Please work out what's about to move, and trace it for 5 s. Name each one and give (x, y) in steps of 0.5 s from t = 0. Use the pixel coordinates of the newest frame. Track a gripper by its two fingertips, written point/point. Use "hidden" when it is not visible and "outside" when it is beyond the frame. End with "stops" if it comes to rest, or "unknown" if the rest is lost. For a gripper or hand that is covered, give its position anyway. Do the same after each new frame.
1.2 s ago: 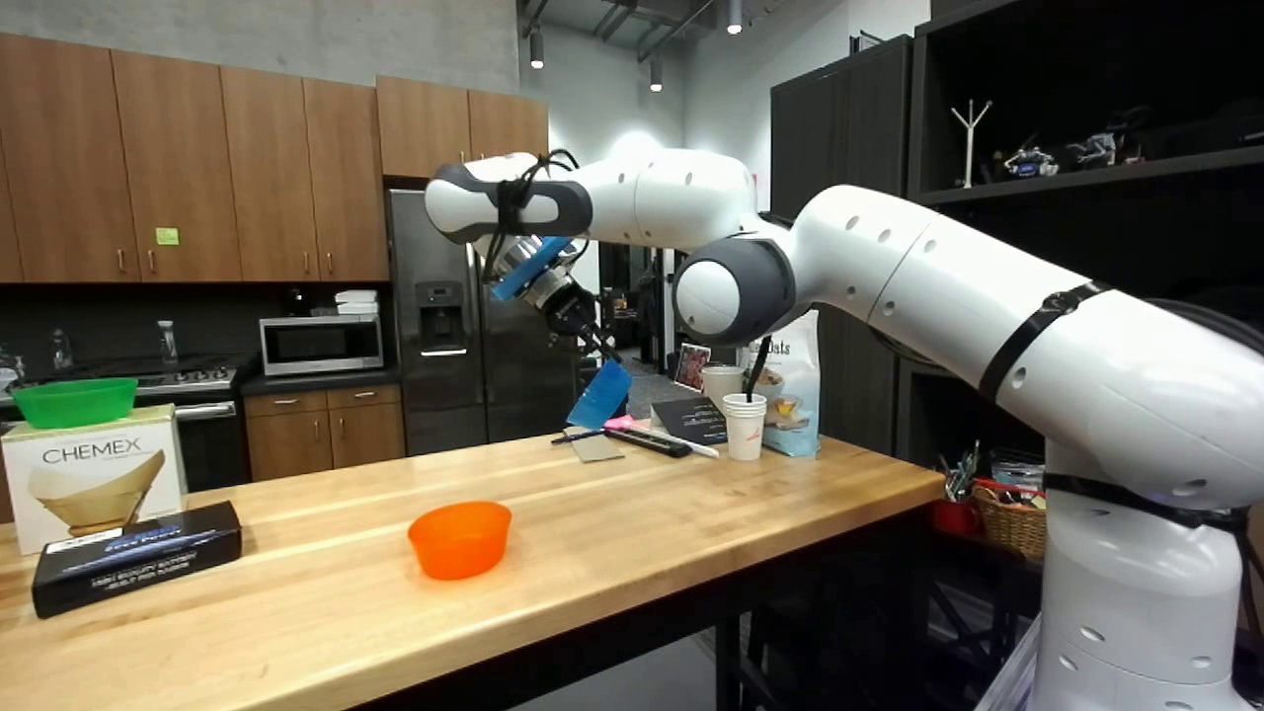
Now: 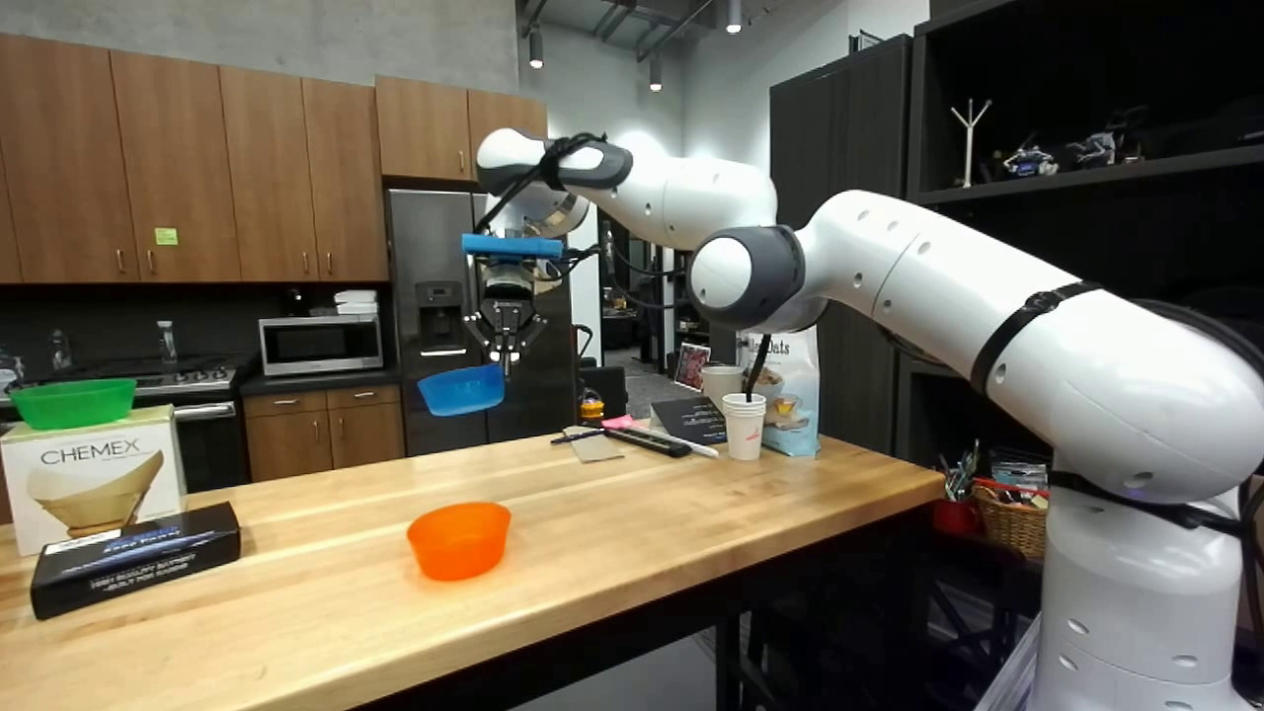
blue plastic bowl: (462, 389) (470, 387) (496, 391) (503, 395) (478, 424) (499, 428) (523, 427) (515, 431) (503, 434) (514, 461) (517, 477)
gripper: (506, 379)/(504, 379) (513, 377)/(511, 377) (539, 378)/(537, 378) (545, 379)/(543, 379) (517, 404)/(515, 404) (555, 402)/(553, 403) (559, 405)/(557, 406) (549, 412)/(547, 412) (543, 415)/(541, 415) (549, 438)/(547, 438) (553, 457)/(551, 457)

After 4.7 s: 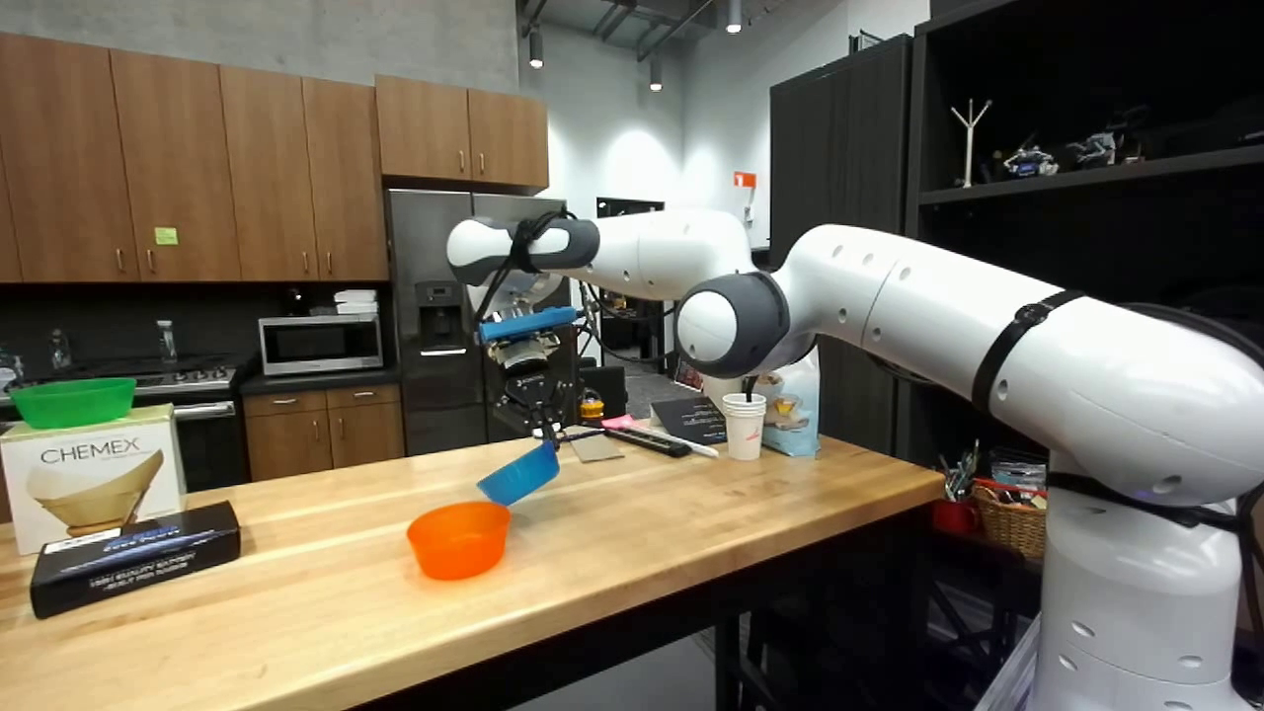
blue plastic bowl: (519, 474) (516, 481) (523, 492) stops
gripper: (556, 451)/(554, 452) (549, 456)/(547, 457) (558, 455)/(542, 462) (572, 435)/(529, 453) (573, 358)/(515, 380) (546, 319)/(478, 341) (542, 301)/(467, 325) (514, 309)/(433, 331) (458, 323)/(379, 336) (458, 320)/(382, 335) (467, 320)/(390, 339)

